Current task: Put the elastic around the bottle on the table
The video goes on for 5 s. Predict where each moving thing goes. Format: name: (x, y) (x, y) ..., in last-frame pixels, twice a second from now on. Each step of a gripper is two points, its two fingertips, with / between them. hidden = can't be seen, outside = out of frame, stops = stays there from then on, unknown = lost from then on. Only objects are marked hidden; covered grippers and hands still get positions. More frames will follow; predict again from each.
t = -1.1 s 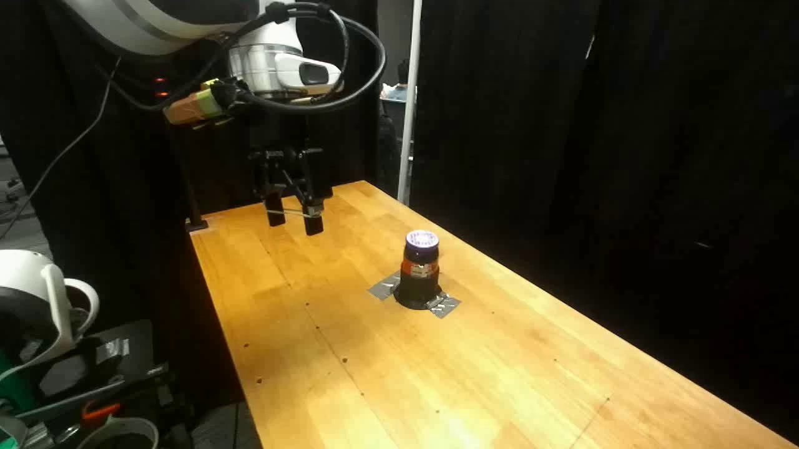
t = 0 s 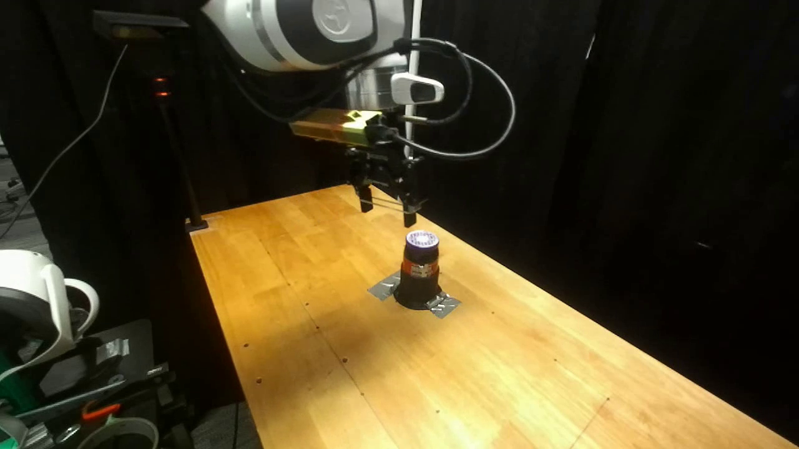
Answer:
rubber band: (387, 203) (426, 219) (446, 223) (444, 231) (439, 236) (432, 242) (425, 241) (415, 247) (411, 255) (413, 259) (414, 262)
gripper: (410, 225)/(370, 211) (445, 239)/(408, 220) (463, 242)/(428, 223) (461, 250)/(427, 229) (454, 257)/(420, 235) (445, 264)/(412, 242) (440, 261)/(407, 240) (420, 269)/(389, 248) (417, 277)/(391, 258) (404, 281)/(396, 275) (392, 295)/(387, 291)

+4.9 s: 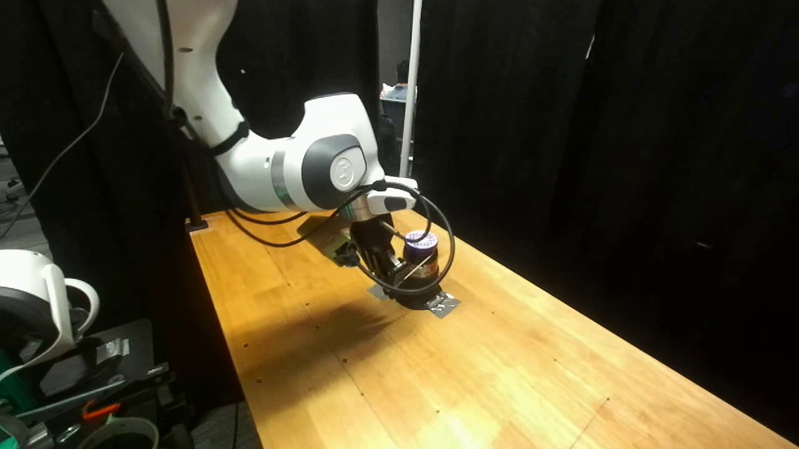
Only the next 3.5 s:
gripper: (393, 294)/(388, 291) (398, 282)/(392, 278) (390, 268)/(385, 265) (382, 277)/(378, 275) (378, 280)/(374, 279) (391, 266)/(388, 263) (404, 265)/(402, 261) (448, 205)/(446, 204)

